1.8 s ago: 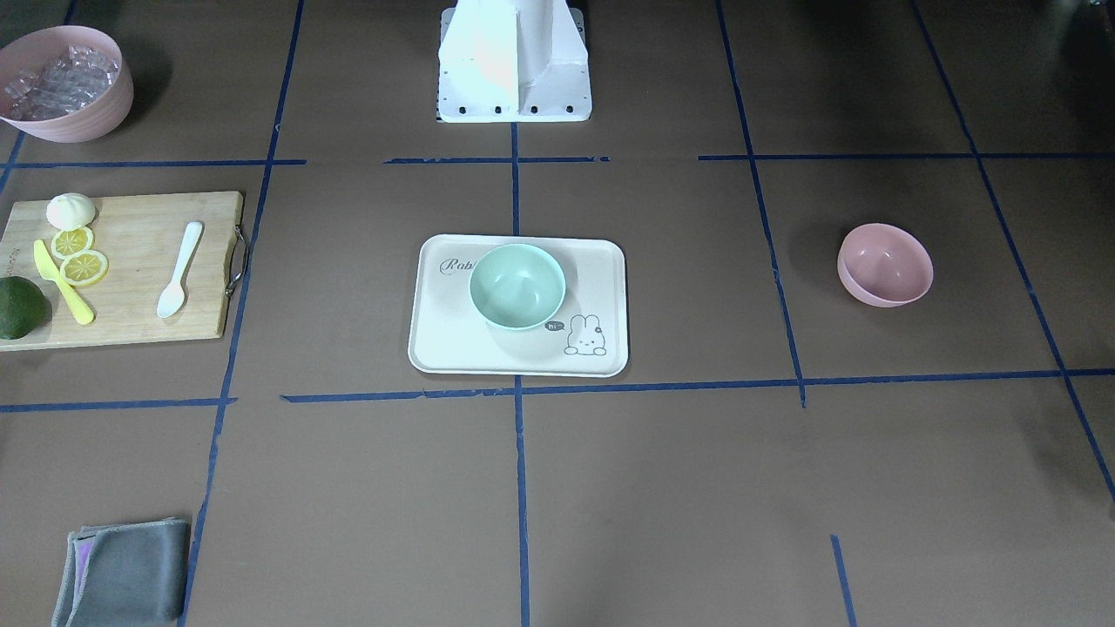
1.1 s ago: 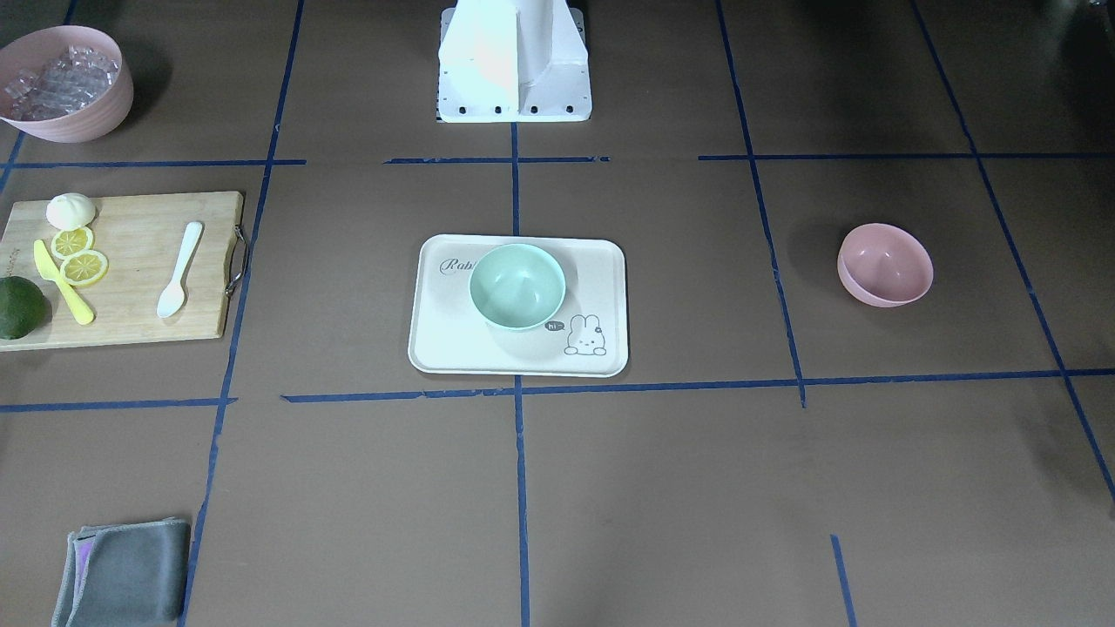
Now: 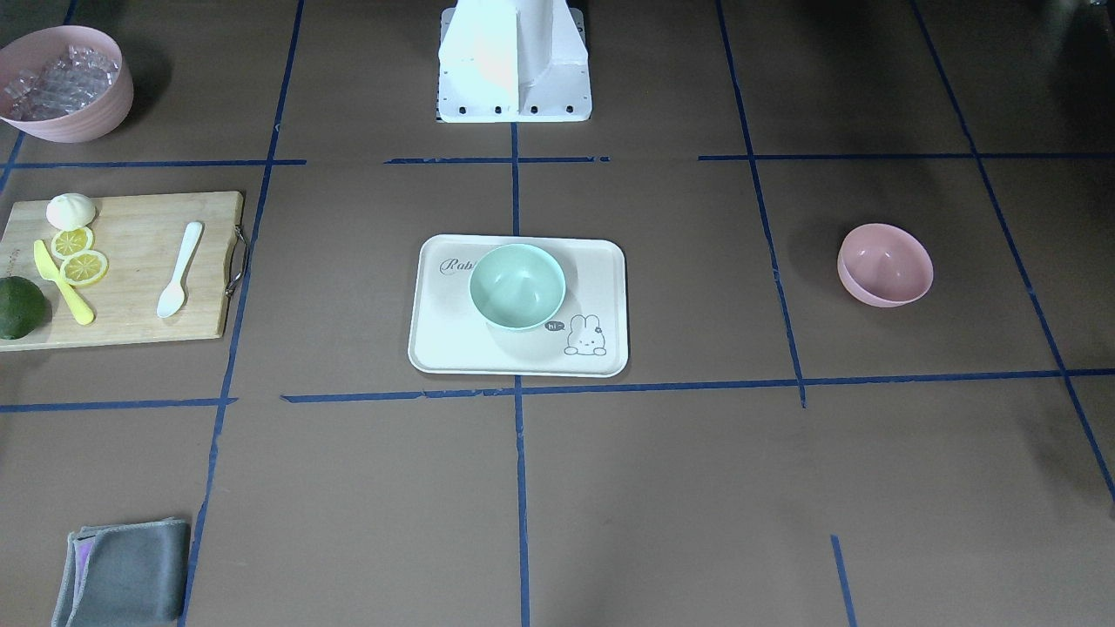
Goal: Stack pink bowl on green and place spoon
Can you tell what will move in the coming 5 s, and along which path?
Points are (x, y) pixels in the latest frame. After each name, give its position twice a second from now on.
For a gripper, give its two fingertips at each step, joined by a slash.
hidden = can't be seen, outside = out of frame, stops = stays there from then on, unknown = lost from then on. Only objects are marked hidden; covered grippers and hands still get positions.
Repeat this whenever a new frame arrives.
small pink bowl: (885, 265) (885, 265) (885, 265) (885, 265) (885, 265) (884, 265) (882, 265) (880, 265) (866, 245) (844, 218) (700, 215)
robot's left gripper: outside outside/(1078, 223) (1083, 230)/(1019, 224) (1020, 235)/(962, 232) (991, 248)/(935, 247) (957, 256)/(904, 258) (945, 264)/(893, 266) (923, 269)/(899, 270) (906, 245)/(903, 245) (881, 217)/(878, 217) (744, 209)/(741, 210)

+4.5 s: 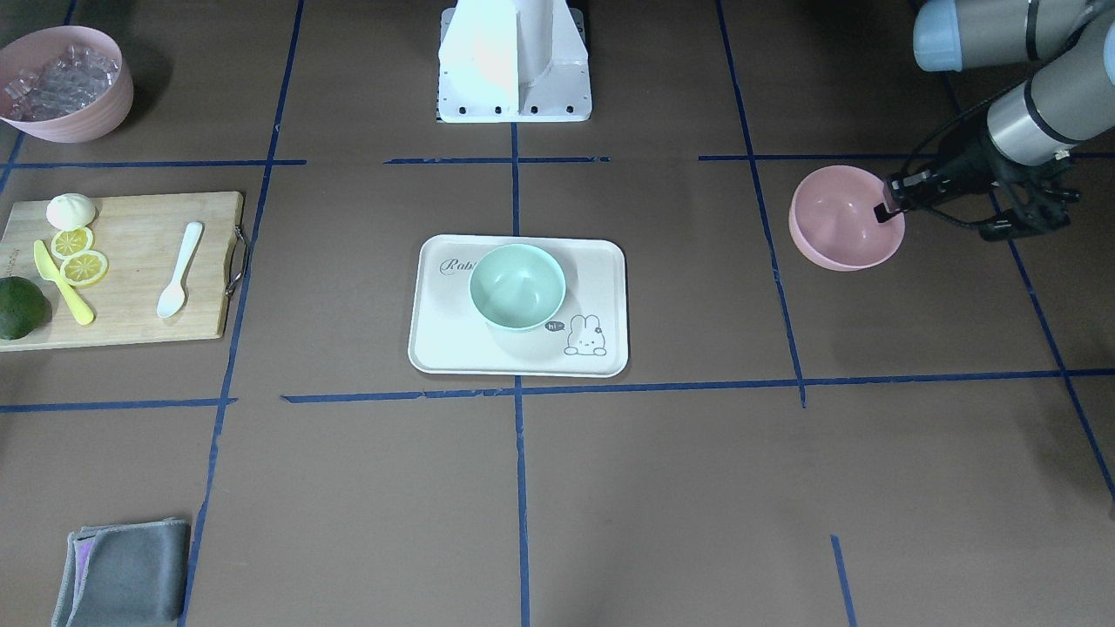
small pink bowl: (847, 218) (703, 215) (600, 243) (521, 271) (514, 274) stops
robot's left gripper: (883, 217)/(880, 217) (747, 209)/(744, 210) (621, 243)/(618, 244) (561, 262)/(558, 263) (556, 268)/(553, 268) (556, 271)/(553, 271) (569, 267)/(544, 273) (593, 260)/(537, 273) (659, 231)/(597, 240) (759, 202)/(692, 204) (808, 205)/(739, 206)
robot's right gripper: outside outside outside outside outside outside outside outside (14, 244)/outside (122, 255)/(62, 247) (181, 257)/(122, 249)

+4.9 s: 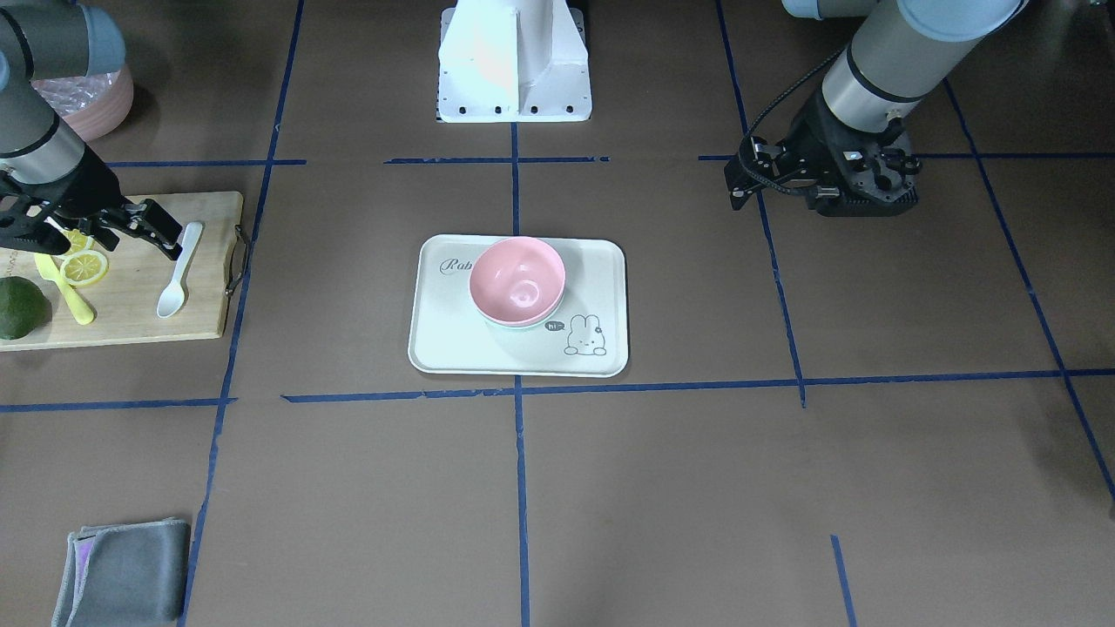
white plastic spoon: (178, 272) (178, 272) (178, 272) (178, 272) (179, 270) (181, 264) (186, 257) (219, 236) (328, 229) (438, 223) (504, 225)
robot's left gripper: (803, 204)/(734, 204) (836, 210)/(766, 210) (865, 215)/(795, 213) (870, 215)/(800, 214) (871, 215)/(801, 214) (873, 216)/(803, 215) (876, 215)/(805, 214) (949, 220)/(876, 207) (1069, 214)/(992, 199) (1107, 211)/(1033, 189) (1113, 217)/(1041, 196)
robot's right gripper: (176, 256)/(117, 247) (195, 265)/(135, 260) (201, 273)/(142, 269) (205, 275)/(146, 271) (204, 275)/(153, 272) (188, 276)/(178, 276) (190, 260)/(181, 260) (229, 238)/(219, 237) (355, 211)/(345, 210) (467, 211)/(457, 210) (517, 226)/(507, 225)

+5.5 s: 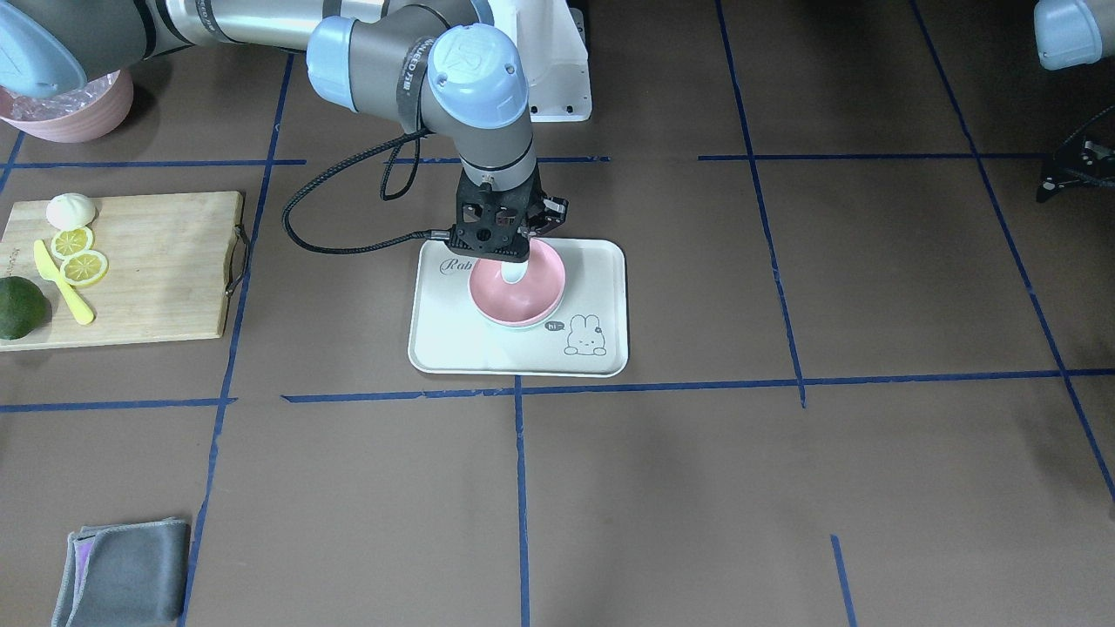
white plastic spoon: (516, 235) (521, 250) (521, 259) (518, 263) stops
robot's left gripper: outside/(1042, 197) outside/(1045, 197) outside/(1048, 202) outside/(1048, 203) outside/(1056, 212) outside outside outside stops
robot's right gripper: (525, 237)/(516, 235) (531, 256)/(521, 255) (534, 256)/(523, 255) (550, 254)/(502, 249) (519, 255)/(452, 246) (330, 253)/(248, 256) (15, 271)/outside outside outside outside outside

